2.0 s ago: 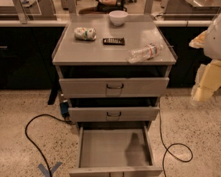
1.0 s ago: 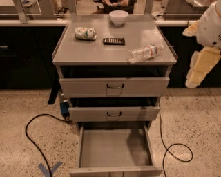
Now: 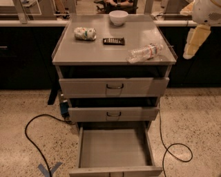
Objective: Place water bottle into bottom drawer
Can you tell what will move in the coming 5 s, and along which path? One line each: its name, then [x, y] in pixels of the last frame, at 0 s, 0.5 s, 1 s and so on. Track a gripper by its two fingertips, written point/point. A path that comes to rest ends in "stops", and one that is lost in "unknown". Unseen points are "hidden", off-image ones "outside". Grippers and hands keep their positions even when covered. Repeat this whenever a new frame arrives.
yellow-fingered robot gripper: [186, 57]/[181, 12] [183, 55]/[179, 13] [181, 54]/[178, 13] [174, 56]/[173, 17] [162, 58]/[159, 22] [153, 61]/[147, 27] [150, 63]/[144, 29] [155, 59]/[148, 25] [155, 60]/[148, 26] [154, 63]/[147, 31] [152, 66]/[146, 35]

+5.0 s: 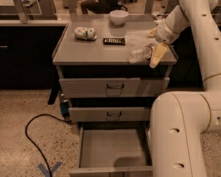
clear plastic water bottle: [145, 53] [145, 53] [145, 53] [143, 54] [142, 53] [141, 49] [144, 41] [146, 33] [147, 26] [147, 30] [140, 45]
yellow-fingered robot gripper: [152, 66]/[146, 35] [147, 68]/[141, 40] [143, 68]/[139, 43] [139, 65]/[136, 47] [137, 63]/[137, 46] [136, 59]/[138, 41] [139, 51]/[141, 33] [139, 43]/[142, 25] [140, 36]/[144, 17] [138, 41]/[144, 21] [131, 55]/[137, 36]

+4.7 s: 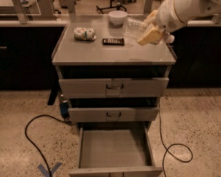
clear plastic water bottle: [147, 31] [137, 52] [126, 72] [121, 86] [121, 91] [123, 116] [124, 127] [124, 132] [126, 138] [129, 143] [130, 144]
yellow-fingered robot gripper: [138, 42]/[144, 22] [128, 62]/[133, 43] [117, 82]/[123, 63] [113, 95]/[117, 78] [114, 100]/[117, 83] [116, 124]/[120, 109] [118, 134]/[122, 120] [118, 139]/[123, 125] [121, 143]/[125, 131] [124, 147]/[128, 136] [124, 149]/[129, 138]

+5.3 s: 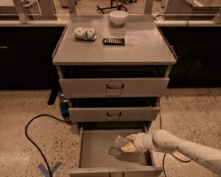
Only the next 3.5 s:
clear plastic water bottle: [126, 143] [122, 144] [123, 145] [121, 146] [117, 151] [112, 154] stops
yellow-fingered robot gripper: [121, 148]/[126, 138] [117, 148]/[121, 138] [118, 149]/[122, 139] [116, 151]/[120, 140] [110, 156]/[114, 146] [108, 159]/[111, 149] stops

